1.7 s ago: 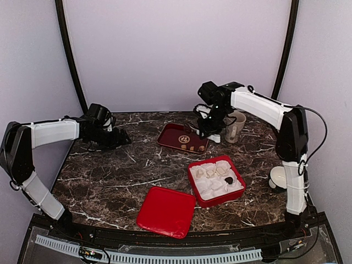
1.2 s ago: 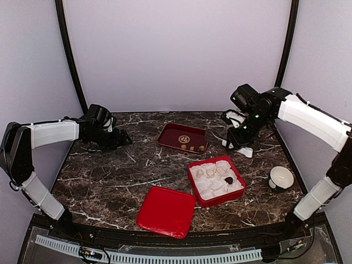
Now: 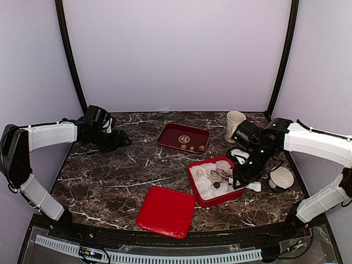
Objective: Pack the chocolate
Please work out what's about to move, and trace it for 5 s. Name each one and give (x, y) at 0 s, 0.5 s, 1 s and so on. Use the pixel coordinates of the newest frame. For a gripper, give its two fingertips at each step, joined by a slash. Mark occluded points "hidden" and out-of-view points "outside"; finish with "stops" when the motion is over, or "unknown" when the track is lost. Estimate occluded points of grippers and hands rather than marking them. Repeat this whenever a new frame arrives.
metal tongs with white handle: (237, 181) (228, 160) (220, 150) (215, 146) (213, 147) (212, 147) (212, 140) (214, 135) (215, 142) stops
robot's right gripper: (234, 187)/(242, 184) (226, 167)/(233, 164) (217, 150)/(224, 148) (214, 153)/(220, 151) (212, 152)/(217, 151) (212, 152)/(217, 150) (212, 147)/(218, 146) (212, 139)/(218, 137) (215, 147)/(222, 145) stops

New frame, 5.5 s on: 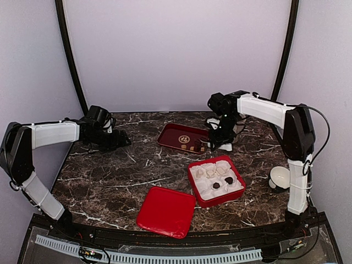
metal tongs with white handle: (213, 146) (212, 138) (221, 138) (229, 169) (226, 180) (225, 176) (223, 158) (219, 144) (216, 145) (215, 147) (213, 148)
round dark chocolate: (197, 146) (198, 138) (203, 136) (205, 168) (201, 180) (199, 185) stops
robot's right gripper: (212, 150)/(219, 148) (210, 143)/(216, 141) (220, 142)/(225, 140) (228, 175)/(233, 172) (224, 186)/(229, 183) (223, 185)/(231, 182) (222, 154)/(229, 152) (217, 148)/(225, 146) (215, 150)/(223, 148) (214, 153)/(221, 151) (212, 153)/(217, 151)

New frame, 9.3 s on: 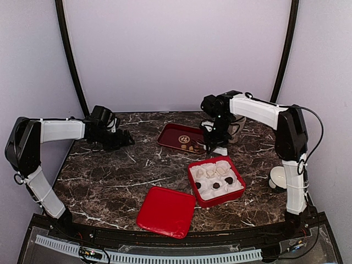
metal tongs with white handle: (210, 148) (211, 149) (212, 150) (212, 150) (212, 147) (222, 144) (244, 163) (251, 181) (252, 189) (252, 187) (243, 171)
light brown chocolate: (196, 150) (197, 149) (198, 148) (198, 147) (197, 145) (206, 139) (223, 157) (229, 178) (231, 188) stops
robot's right gripper: (208, 153)/(215, 151) (210, 156)/(217, 153) (213, 155)/(219, 153) (212, 156)/(218, 154) (211, 154)/(216, 152) (220, 147)/(225, 146) (244, 166)/(250, 165) (250, 190)/(256, 189) (253, 195)/(259, 193) (253, 195)/(261, 193) (242, 176)/(250, 173)

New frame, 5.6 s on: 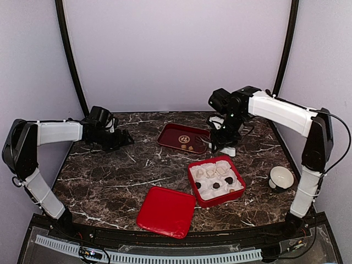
metal tongs with white handle: (216, 147) (210, 146) (206, 150) (206, 150) (208, 148) (217, 142) (239, 161) (248, 182) (248, 190) (241, 185) (222, 160)
golden square chocolate: (191, 148) (191, 148) (191, 148) (191, 147) (193, 145) (201, 138) (219, 157) (224, 179) (224, 189) (220, 193) (220, 194)
robot's right gripper: (213, 152)/(221, 150) (207, 152)/(214, 150) (205, 155)/(212, 153) (204, 154)/(210, 152) (206, 155)/(211, 153) (215, 146)/(221, 145) (239, 168)/(245, 167) (247, 189)/(252, 188) (247, 196)/(252, 194) (244, 196)/(251, 194) (225, 167)/(233, 166)

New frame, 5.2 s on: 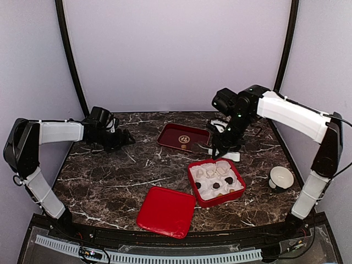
metal tongs with white handle: (216, 152) (204, 143) (199, 143) (200, 146) (200, 149) (201, 146) (209, 149) (223, 158) (233, 180) (235, 190) (228, 169)
round caramel chocolate: (184, 147) (184, 147) (184, 147) (185, 147) (186, 146) (187, 142) (191, 145) (200, 152) (207, 178) (209, 192) (208, 194)
robot's right gripper: (214, 158)/(222, 157) (203, 150)/(210, 148) (198, 149)/(206, 147) (197, 152)/(205, 150) (199, 154)/(206, 152) (201, 154)/(206, 152) (205, 143)/(210, 142) (223, 156)/(228, 155) (233, 188)/(237, 187) (234, 198)/(240, 196) (231, 190)/(237, 187)

